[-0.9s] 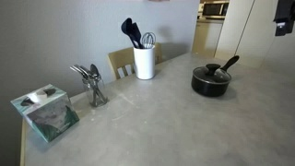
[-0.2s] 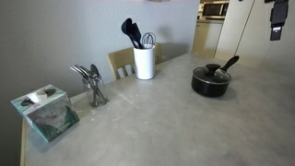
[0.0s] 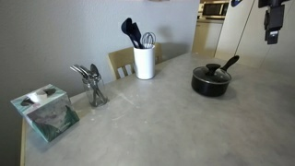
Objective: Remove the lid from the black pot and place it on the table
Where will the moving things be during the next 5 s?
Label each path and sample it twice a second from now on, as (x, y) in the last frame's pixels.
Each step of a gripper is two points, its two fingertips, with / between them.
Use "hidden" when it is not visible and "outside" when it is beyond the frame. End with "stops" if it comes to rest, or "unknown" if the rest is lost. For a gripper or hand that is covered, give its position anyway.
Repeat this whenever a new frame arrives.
black robot gripper: (267, 40)/(272, 44) (261, 41)/(267, 45) (245, 43)/(250, 49) (243, 44)/(248, 50) (235, 45)/(241, 52) (230, 47)/(239, 54) (225, 53)/(235, 60) (219, 59)/(227, 67) (212, 65)/(220, 73) (211, 68)/(215, 73) (212, 65)/(215, 69)

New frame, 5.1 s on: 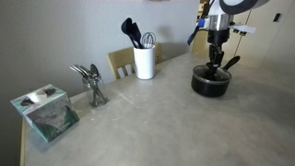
glass lid with black knob: (212, 73) (205, 78) (199, 83) (190, 91) (177, 106) (174, 109) (172, 111) (168, 111) stops
black robot gripper: (212, 65)/(215, 68) (205, 70)/(207, 74) (199, 76)/(198, 79) (190, 83)/(187, 87) (179, 99)/(174, 103) (175, 102)/(170, 105) (174, 104)/(168, 107) (170, 104)/(165, 107) (168, 103)/(163, 106) (170, 104)/(164, 107) (172, 104)/(163, 108)

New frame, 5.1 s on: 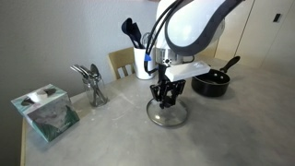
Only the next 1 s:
black robot gripper: (172, 104)/(163, 108) (184, 96)/(170, 101) (195, 88)/(178, 93)

